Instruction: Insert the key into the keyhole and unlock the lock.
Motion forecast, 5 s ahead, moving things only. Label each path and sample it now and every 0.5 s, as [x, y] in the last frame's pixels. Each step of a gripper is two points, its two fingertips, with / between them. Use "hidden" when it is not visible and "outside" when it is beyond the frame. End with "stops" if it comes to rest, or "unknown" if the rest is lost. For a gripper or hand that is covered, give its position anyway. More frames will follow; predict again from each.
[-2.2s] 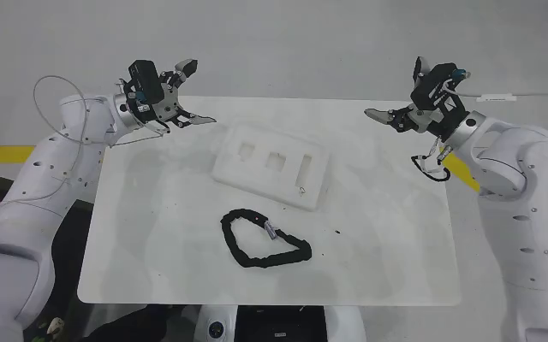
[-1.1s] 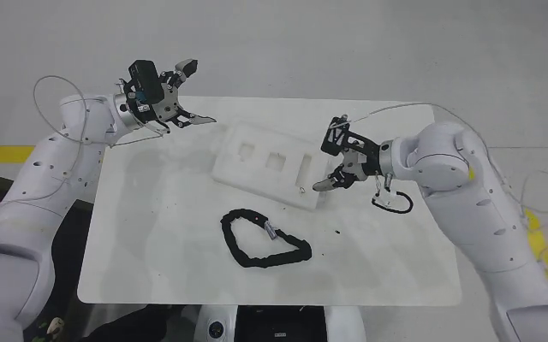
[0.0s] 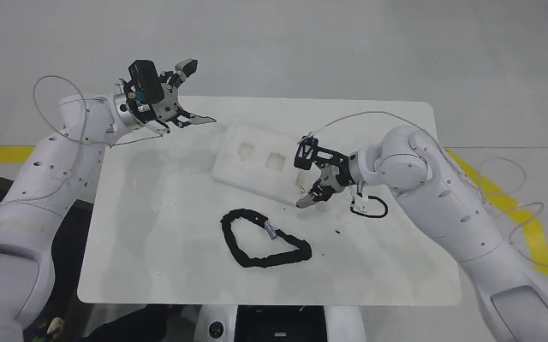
small metal key: [301, 191] [301, 191] [301, 191] [302, 190] [307, 186] [312, 183] [317, 179] [327, 173] [344, 167] [351, 165] [351, 165]
white foam block: [271, 165] [271, 165] [271, 165] [272, 165] [275, 162] [278, 160] [282, 158] stops
robot's left gripper: [195, 58]/[215, 122] [195, 58]/[215, 122] [195, 58]/[215, 122] [195, 58]/[215, 122] [195, 58]/[215, 122] [195, 58]/[215, 122] [195, 58]/[215, 122] [195, 58]/[215, 122] [195, 58]/[215, 122] [231, 88]/[238, 154] [274, 157]/[257, 212]
robot's right gripper: [297, 208]/[310, 164] [283, 214]/[312, 179] [280, 210]/[308, 187] [288, 200]/[305, 189] [296, 193]/[302, 189] [310, 181]/[311, 180] [321, 173]/[322, 172] [327, 171]/[327, 171] [355, 164]/[355, 164] stops

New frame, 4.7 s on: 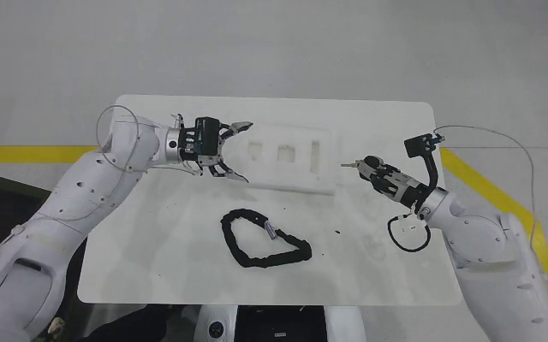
small metal key: [351, 165] [351, 165] [351, 165] [351, 165] [351, 165] [351, 165] [351, 165] [351, 165] [341, 171] [311, 185] [300, 187]
black chain lock: [265, 239] [265, 239] [265, 239] [265, 239] [265, 239] [265, 239] [265, 239] [265, 239] [269, 233] [272, 222] [273, 220]
robot's left gripper: [252, 121]/[247, 182] [281, 172]/[258, 224] [287, 183]/[260, 230] [287, 183]/[260, 230] [285, 205]/[252, 249] [282, 210]/[250, 253] [281, 215]/[265, 240] [280, 219]/[271, 234] [283, 214]/[282, 215] [286, 186]/[286, 188] [287, 187]/[287, 189]
robot's right gripper: [356, 164]/[357, 163] [357, 164]/[357, 163] [356, 164]/[357, 163] [356, 164]/[357, 163] [356, 164]/[357, 163] [356, 164]/[357, 163] [356, 164]/[357, 163] [356, 164]/[357, 163] [351, 167]/[352, 167] [313, 185]/[313, 185] [304, 184]/[305, 184]

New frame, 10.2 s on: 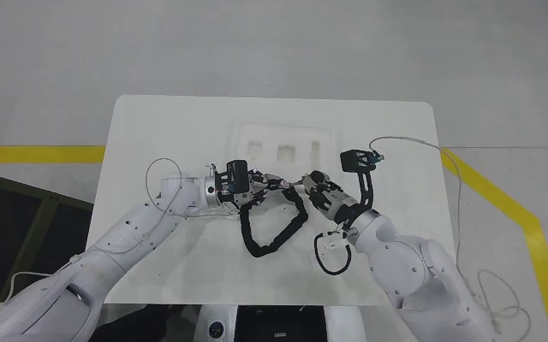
small metal key: [299, 182] [291, 182] [293, 181] [291, 182] [288, 183] hidden hidden [288, 183] stops
robot's right gripper: [303, 178]/[304, 178] [294, 177]/[295, 177] [296, 176]/[297, 176] [295, 176]/[296, 176] [289, 178]/[290, 178] [283, 179]/[290, 179] [275, 176]/[319, 179] [295, 172]/[298, 172] [293, 173]/[293, 173] [287, 165]/[311, 165] [283, 197]/[318, 174]

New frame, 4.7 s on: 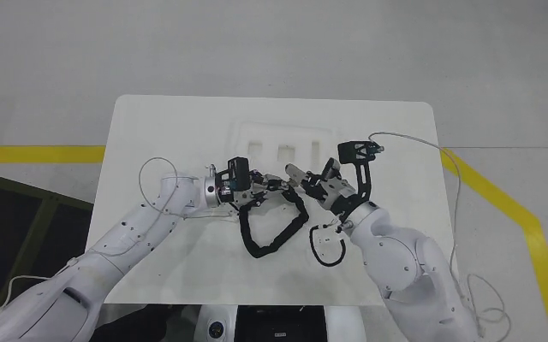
small metal key: [289, 183] [289, 185] [288, 183] [288, 184] [290, 191] [294, 198] stops
black chain lock: [272, 219] [269, 221] [268, 221] [267, 223] [269, 228] [272, 234] [274, 237] stops
robot's left gripper: [284, 183]/[284, 185] [279, 187]/[279, 189] [279, 189]/[279, 191] [278, 188]/[278, 190] [280, 202]/[280, 203] [282, 205]/[281, 207] [284, 209]/[284, 211] [286, 209]/[286, 211] [287, 207]/[286, 209] stops
robot's right gripper: [284, 168]/[322, 165] [284, 214]/[314, 177] [298, 223]/[314, 170] [299, 219]/[317, 166] [302, 225]/[309, 165] [309, 224]/[310, 174] [301, 218]/[300, 187] [298, 210]/[297, 194] [293, 205]/[293, 204] [290, 202]/[290, 201] [284, 202]/[285, 201]

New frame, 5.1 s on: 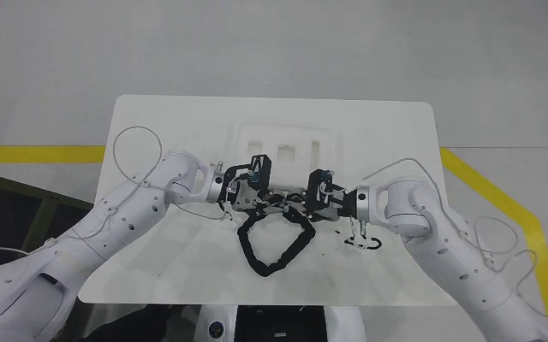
small metal key: [293, 202] [291, 200] [290, 197] [293, 188] [290, 184] [283, 178] [272, 167] [265, 162] [267, 166] [269, 170] [270, 173]
black chain lock: [275, 238] [275, 237] [275, 235] [275, 230] [276, 228] [274, 224] [269, 219] stops
robot's left gripper: [285, 205]/[284, 206] [283, 203]/[283, 204] [283, 200]/[283, 202] [284, 194]/[284, 196] [284, 192]/[284, 194] [273, 185]/[273, 187] [255, 170]/[255, 171] [247, 150]/[254, 178] [237, 102]/[250, 159] [211, 67]/[228, 129] [194, 56]/[213, 119]
robot's right gripper: [285, 202]/[285, 201] [286, 200]/[286, 199] [280, 208]/[289, 188] [287, 213]/[295, 193] [282, 212]/[289, 196] [290, 207]/[291, 206] [288, 217]/[298, 196] [294, 222]/[317, 176] [319, 181]/[350, 136] [350, 136]/[389, 95] [362, 130]/[402, 87]

